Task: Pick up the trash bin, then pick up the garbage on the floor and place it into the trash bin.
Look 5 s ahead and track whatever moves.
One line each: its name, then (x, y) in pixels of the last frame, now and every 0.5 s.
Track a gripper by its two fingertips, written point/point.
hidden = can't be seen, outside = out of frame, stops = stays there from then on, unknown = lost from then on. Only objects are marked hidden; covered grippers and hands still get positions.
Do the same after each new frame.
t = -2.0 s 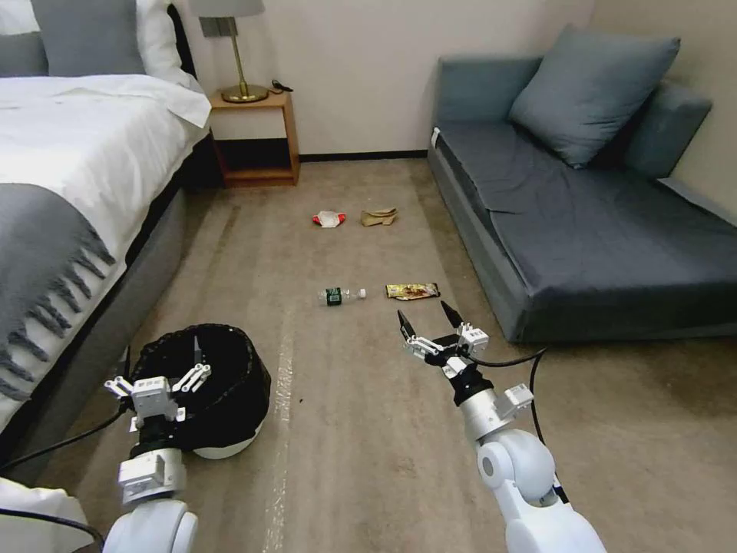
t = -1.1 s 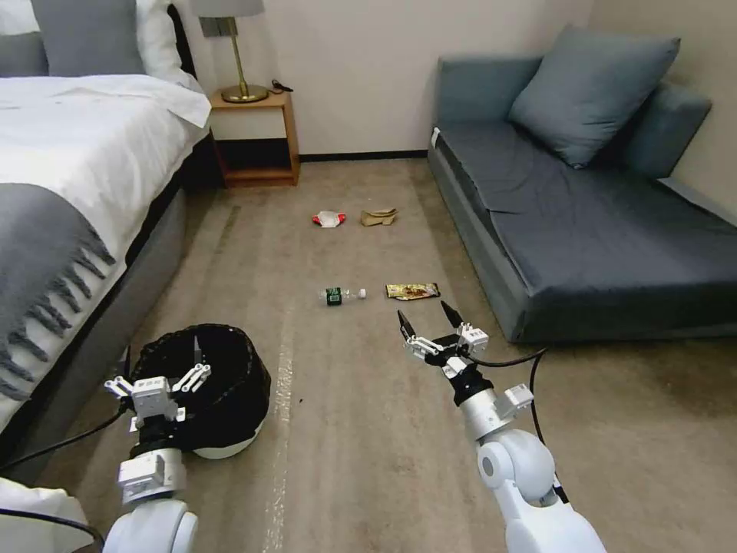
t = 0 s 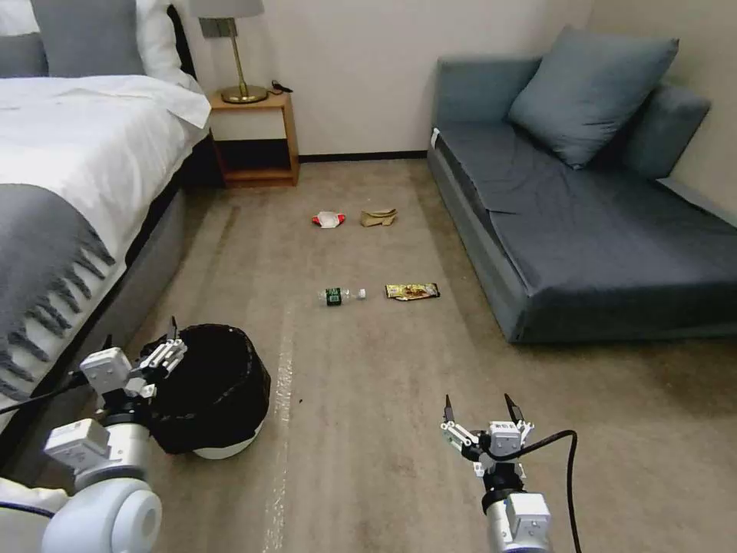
trash bin with black liner: (200, 391) (200, 391) (200, 391) (200, 391) (200, 391) (200, 391) (198, 391) (193, 390) (147, 380) (145, 387) (150, 393)
robot's left gripper: (113, 339)/(173, 321) (101, 342)/(162, 323) (98, 372)/(153, 350) (118, 396)/(163, 368) (117, 407)/(163, 378) (122, 419)/(161, 391) (145, 411)/(160, 400) (142, 401)/(143, 399) (78, 383)/(81, 382) (82, 393)/(85, 392) (85, 398)/(88, 397)
robot's right gripper: (507, 397)/(449, 397) (516, 382)/(460, 382) (532, 370)/(476, 371) (539, 365)/(482, 366) (541, 363)/(484, 363) (543, 364)/(486, 364) (541, 370)/(484, 370) (538, 371)/(481, 372) (520, 371)/(465, 368) stops

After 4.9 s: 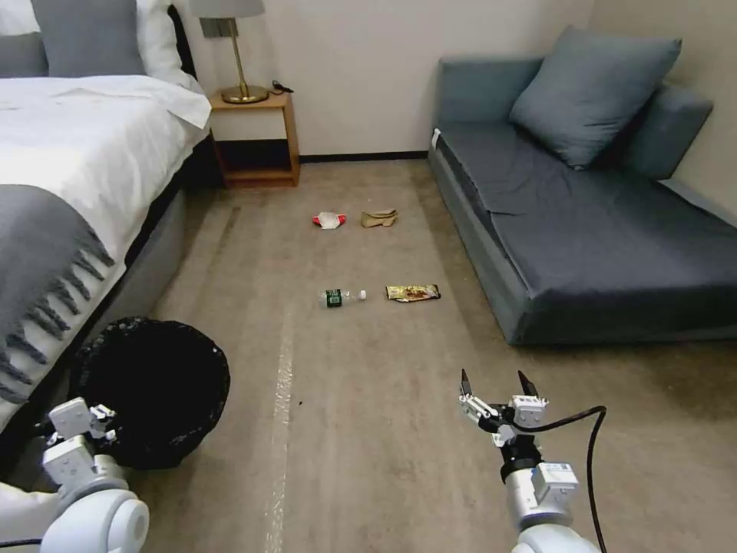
trash bin with black liner: (150, 393) (152, 392) (153, 392) (153, 392) (152, 392) (148, 391) (144, 390) (142, 392) (148, 403) (142, 416) (139, 407)
plastic bottle with green label: (342, 297) (340, 316) (338, 340) (334, 366) (331, 393) (330, 418) (328, 442) (327, 462) stops
yellow snack wrapper: (412, 293) (415, 311) (417, 333) (420, 358) (423, 384) (427, 406) (431, 429) (434, 447) stops
robot's left gripper: (84, 398)/(87, 396) (88, 397)/(90, 396) (89, 396)/(92, 395) (90, 398)/(92, 397) (90, 398)/(92, 397) (87, 401)/(89, 400) (84, 397)/(86, 396) (75, 399)/(77, 398) (85, 409)/(88, 408) (77, 421)/(80, 420) (75, 410)/(78, 409)
robot's right gripper: (520, 374)/(465, 372) (520, 374)/(465, 372) (520, 374)/(465, 372) (519, 376)/(464, 374) (516, 375)/(461, 373) (516, 379)/(461, 377) (507, 375)/(452, 379) (514, 322)/(466, 341) (443, 304)/(414, 334) (341, 337)/(321, 373) (330, 401)/(317, 445)

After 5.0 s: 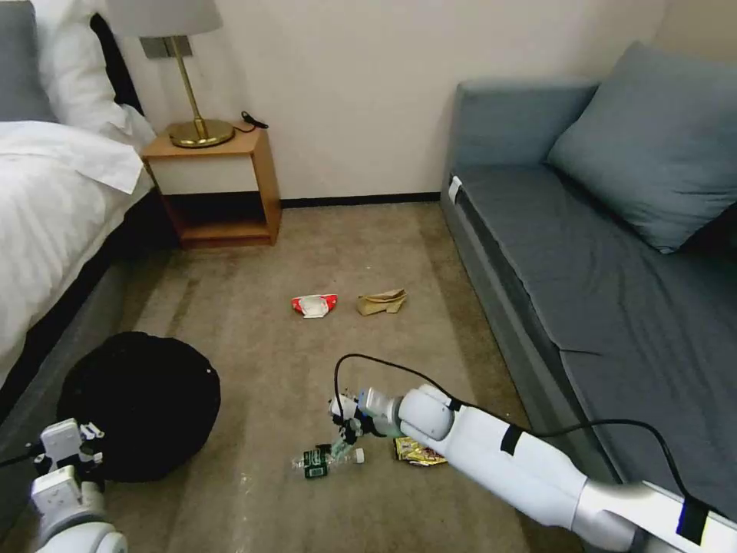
trash bin with black liner: (139, 407) (137, 406) (138, 405) (139, 404) (140, 403) (149, 399) (158, 395) (167, 394) (176, 396) (176, 403) (169, 414)
plastic bottle with green label: (327, 462) (327, 462) (327, 461) (326, 460) (326, 459) (272, 412) (219, 365) (187, 346) (188, 368) (187, 396) (183, 427)
robot's left gripper: (75, 410)/(78, 409) (73, 408)/(75, 407) (73, 407)/(76, 406) (75, 407)/(77, 406) (74, 407)/(77, 406) (75, 408)/(77, 407) (88, 403)/(90, 403) (106, 388)/(108, 387) (113, 398)/(115, 397) (111, 403)/(113, 402) (102, 420)/(104, 419)
robot's right gripper: (330, 401)/(317, 445) (326, 430)/(316, 477) (323, 431)/(315, 477) (327, 439)/(320, 482) (323, 450)/(320, 468) (315, 424)/(311, 436) (248, 333)/(238, 343) (171, 365)/(155, 375) (196, 378)/(180, 389) (209, 374)/(164, 407) (267, 370)/(225, 408)

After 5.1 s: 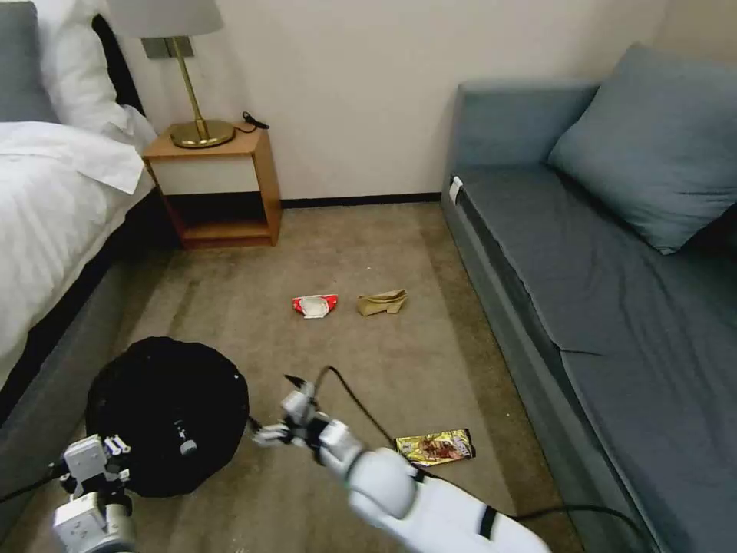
trash bin with black liner: (168, 416) (170, 418) (169, 421) (170, 418) (169, 421) (169, 421) (169, 421) (169, 422) (173, 419) (180, 414) (188, 405)
plastic bottle with green label: (182, 433) (184, 437) (184, 438) (184, 437) (183, 438) (183, 438) (183, 438) (182, 439) (187, 435) (194, 429) (202, 418)
yellow snack wrapper: (434, 447) (434, 447) (434, 447) (434, 447) (434, 447) (433, 446) (432, 443) (429, 441) (401, 421) (357, 388) (274, 354)
robot's left gripper: (102, 420)/(104, 419) (106, 423)/(108, 422) (104, 425)/(107, 424) (105, 423)/(108, 422) (104, 425)/(106, 424) (105, 426)/(107, 425) (106, 427)/(108, 426) (106, 426)/(109, 425) (105, 425)/(107, 424) (115, 419)/(117, 418) (128, 412)/(130, 411)
robot's right gripper: (284, 377)/(245, 415) (369, 415)/(350, 458) (404, 422)/(390, 463) (426, 430)/(415, 472) (433, 427)/(421, 466) (432, 434)/(424, 462) (430, 434)/(422, 461) (422, 434)/(418, 446) (417, 436)/(417, 436) (359, 388)/(359, 388) (261, 344)/(260, 344)

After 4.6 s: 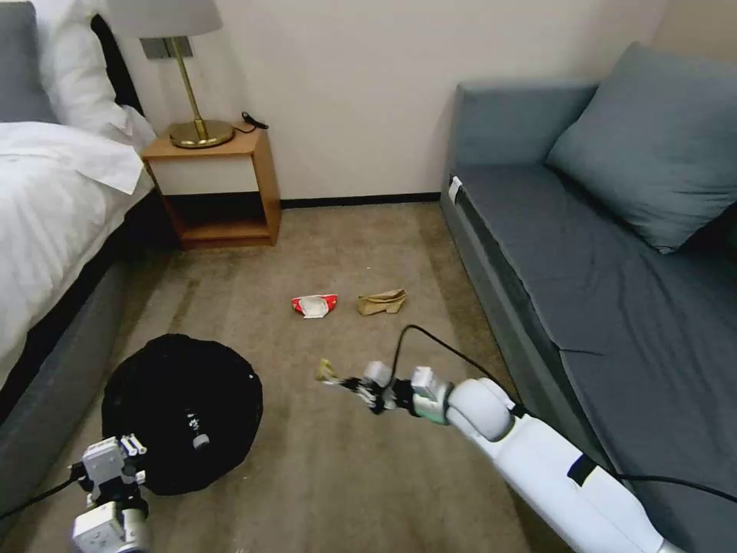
trash bin with black liner: (182, 414) (190, 403) (192, 395) (187, 394) (182, 396) (176, 396) (168, 396) (162, 395) (162, 398) (163, 401) (163, 404)
plastic bottle with green label: (196, 427) (204, 415) (208, 406) (204, 406) (199, 408) (193, 408) (188, 407) (182, 406) (181, 408) stops
yellow snack wrapper: (348, 381) (255, 347) (190, 336) (180, 363) (187, 388) (186, 390) (176, 389) (170, 389) (170, 392) (171, 395) (171, 398)
robot's left gripper: (117, 417)/(120, 416) (129, 410)/(131, 409) (130, 401)/(132, 400) (124, 400)/(127, 399) (116, 403)/(118, 402) (112, 405)/(114, 404) (103, 407)/(105, 406) (98, 405)/(101, 404) (98, 410)/(100, 409) stops
robot's right gripper: (344, 383)/(344, 383) (240, 331)/(240, 331) (178, 340)/(178, 341) (178, 373)/(178, 373) (197, 367)/(180, 385) (236, 348)/(198, 385) (385, 325)/(346, 344) (433, 331)/(394, 345) (423, 329)/(385, 344) (422, 334)/(385, 348) (420, 334)/(383, 349)

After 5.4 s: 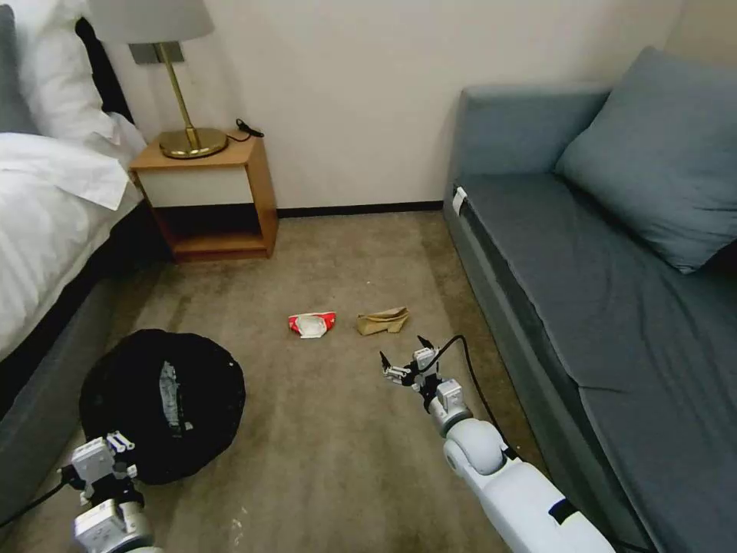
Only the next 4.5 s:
robot's right gripper: (419, 338)/(382, 353) (419, 338)/(382, 353) (419, 338)/(382, 354) (420, 342)/(383, 358) (418, 346)/(381, 363) (414, 350)/(377, 367) (407, 350)/(371, 367) (385, 327)/(352, 350) (329, 342)/(310, 375) (295, 390)/(284, 430)

